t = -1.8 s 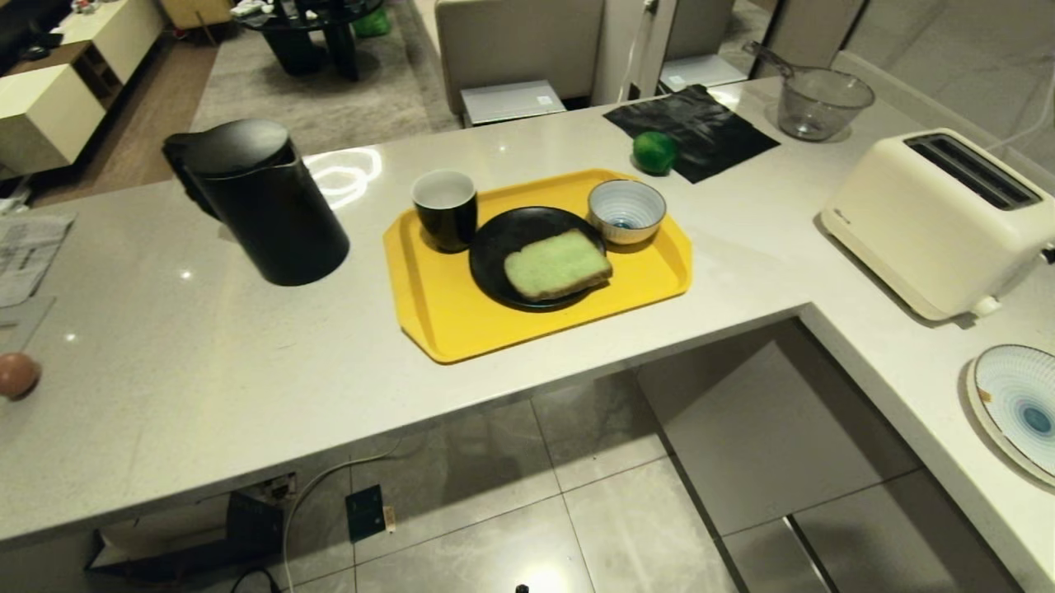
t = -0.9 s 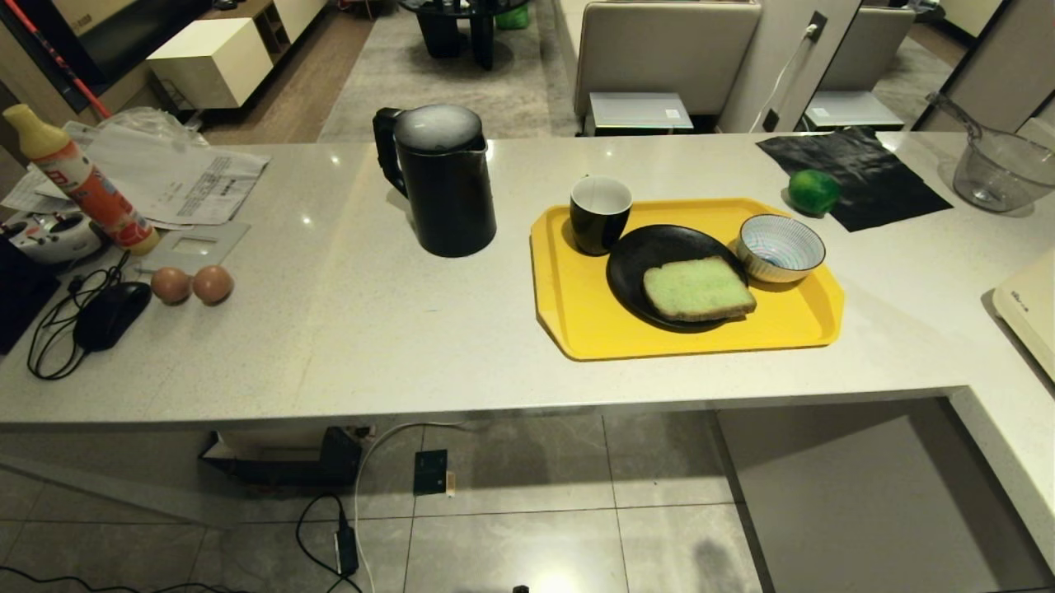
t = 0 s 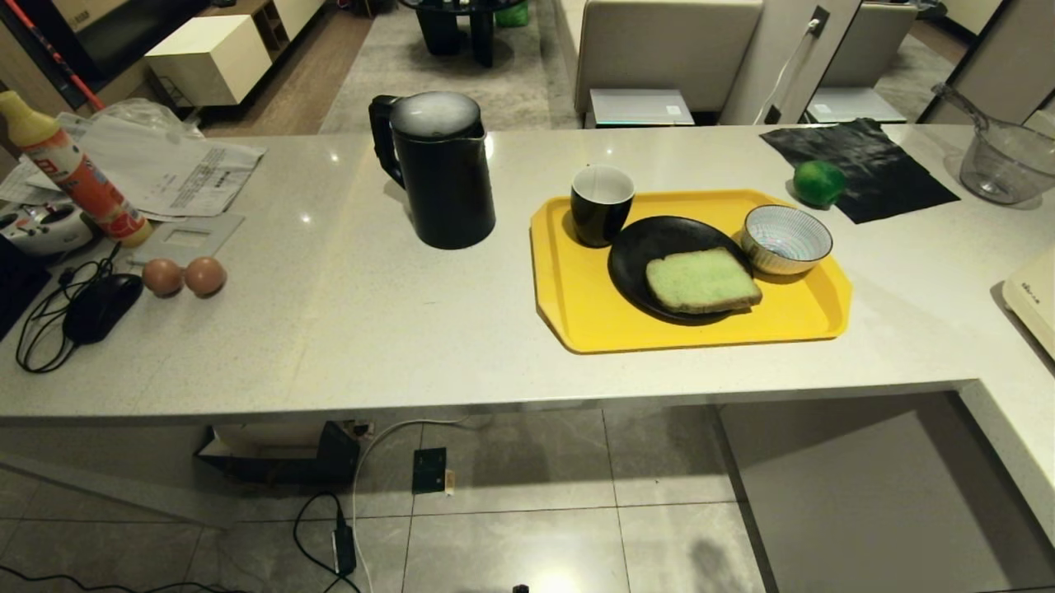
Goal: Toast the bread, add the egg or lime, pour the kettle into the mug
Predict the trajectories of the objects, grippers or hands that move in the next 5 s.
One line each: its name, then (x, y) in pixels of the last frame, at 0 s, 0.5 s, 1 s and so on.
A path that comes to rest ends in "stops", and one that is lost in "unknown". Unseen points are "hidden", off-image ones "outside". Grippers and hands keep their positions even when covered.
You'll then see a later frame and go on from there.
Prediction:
brown egg: hidden hidden hidden hidden hidden (1047, 282) (973, 302) (881, 327) (825, 333) (826, 337) (834, 346)
small patterned bowl: (786, 239) (786, 239) (786, 239) (810, 281) (829, 312) (839, 328) (839, 328) (839, 328) (843, 331) (852, 342) (857, 350)
black kettle: (438, 170) (438, 170) (438, 170) (432, 202) (427, 227) (424, 241) stops
robot's right gripper: outside outside outside outside outside outside (979, 300) (883, 310) (831, 323) (828, 316) (850, 302)

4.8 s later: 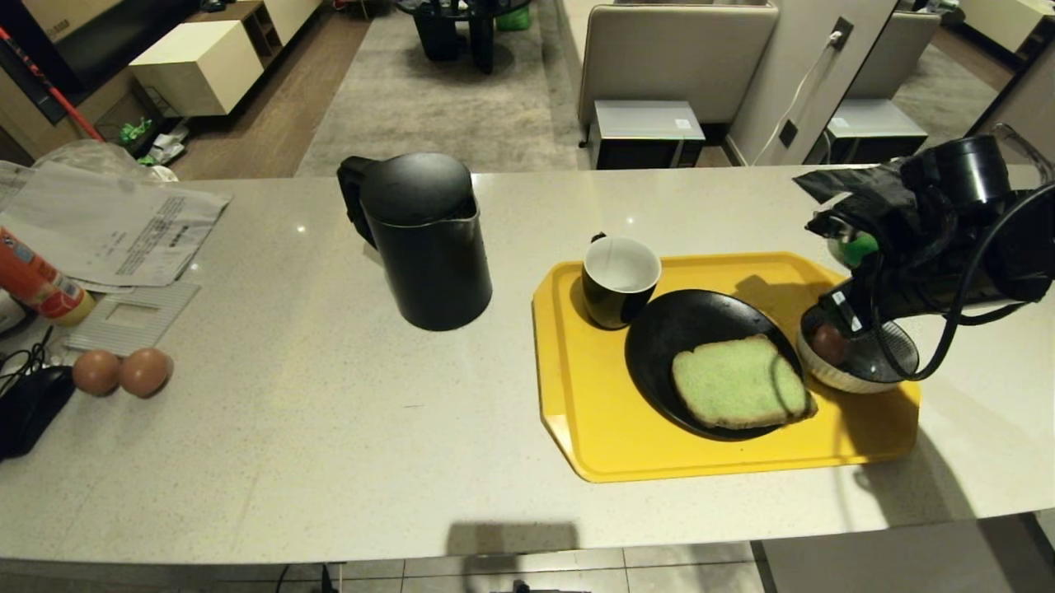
brown egg: (831, 343) (840, 351) (849, 359) stops
robot's right gripper: (843, 309) (864, 296) (919, 258) (1047, 192) outside outside stops

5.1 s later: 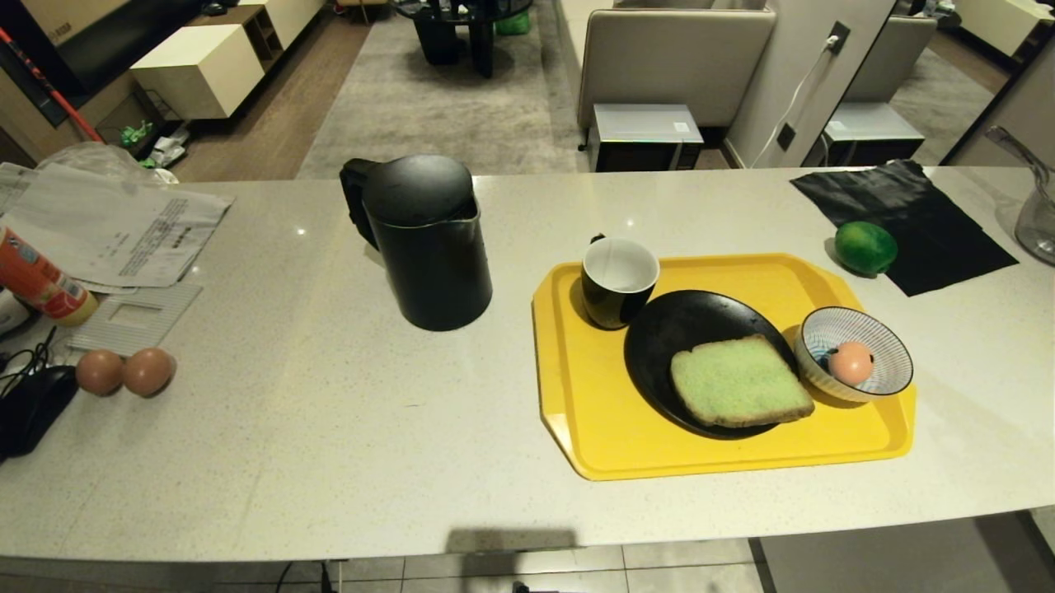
brown egg: (852, 362) (852, 362) (852, 362) (852, 362) (851, 362) (849, 362) (847, 361) (819, 352) (770, 337) (707, 323) (653, 311)
small patterned bowl: (855, 354) (855, 354) (855, 354) (855, 354) (854, 354) (851, 353) (848, 353) (821, 344) (771, 329) (707, 316) (651, 305)
black kettle: (424, 241) (424, 241) (424, 241) (424, 241) (423, 241) (421, 241) (419, 242) (391, 247) (335, 260) (256, 286) (188, 308)

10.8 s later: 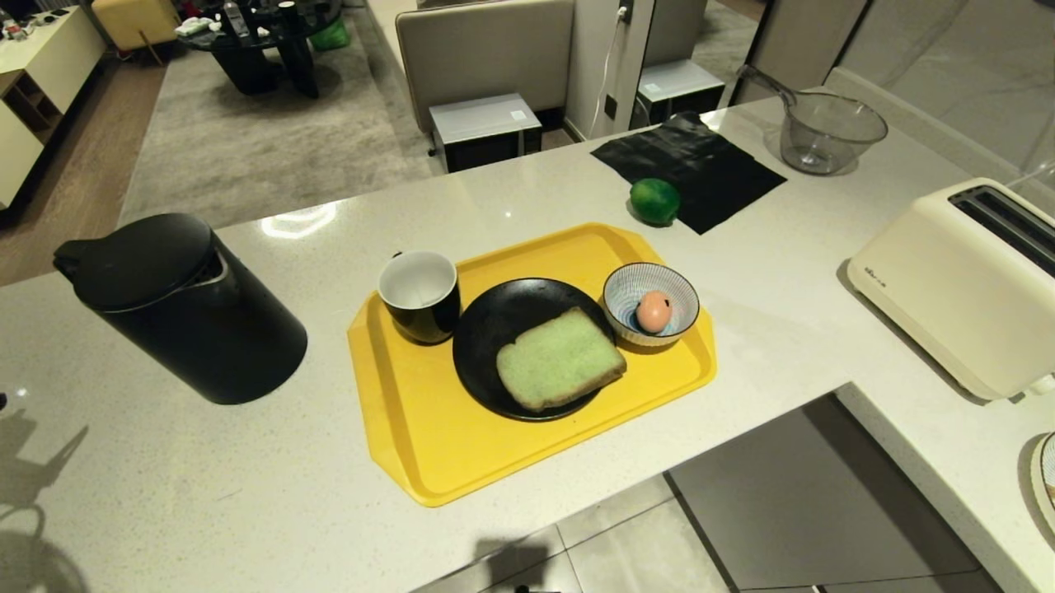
black kettle: (188, 308) (188, 308) (188, 308) (188, 308) (188, 308) (188, 308) (192, 307) (193, 306) (189, 303) (184, 295) (168, 273)
robot's left gripper: outside (6, 350) (59, 332) (66, 315) (94, 305) (130, 280) (152, 273) (151, 269) (155, 268) (154, 261) (135, 233)

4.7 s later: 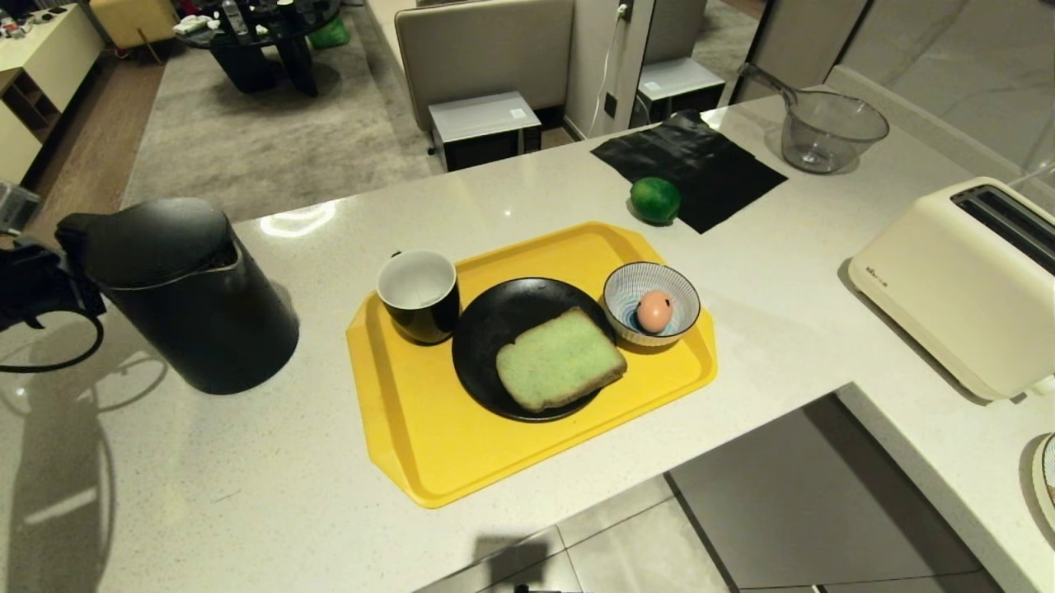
black kettle: (183, 292) (161, 264) (157, 230) (164, 191) (182, 152) (222, 122) (242, 136) (268, 176) (293, 194) (303, 206) (310, 212)
robot's left gripper: (148, 253) (123, 216) (93, 174) (98, 128) (135, 89) (181, 60) (203, 78) (235, 95) (258, 104) (260, 123) (281, 120)

